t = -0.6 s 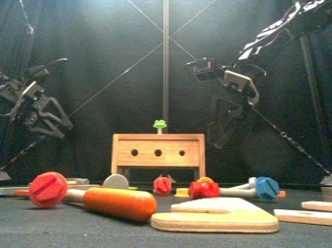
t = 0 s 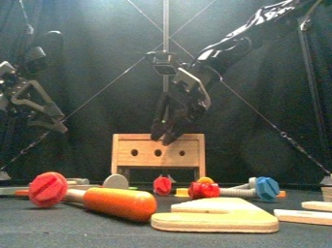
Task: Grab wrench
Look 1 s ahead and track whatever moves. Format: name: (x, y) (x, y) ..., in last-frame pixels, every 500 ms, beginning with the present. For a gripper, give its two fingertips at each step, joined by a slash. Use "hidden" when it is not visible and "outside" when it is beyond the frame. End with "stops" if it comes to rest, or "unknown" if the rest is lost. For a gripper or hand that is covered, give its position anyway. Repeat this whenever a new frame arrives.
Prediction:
left gripper: (63, 118)/(66, 132) (36, 153)/(43, 161) (14, 181)/(31, 183)
right gripper: (155, 140)/(165, 144) (164, 144)/(174, 148) (175, 151)/(182, 153)

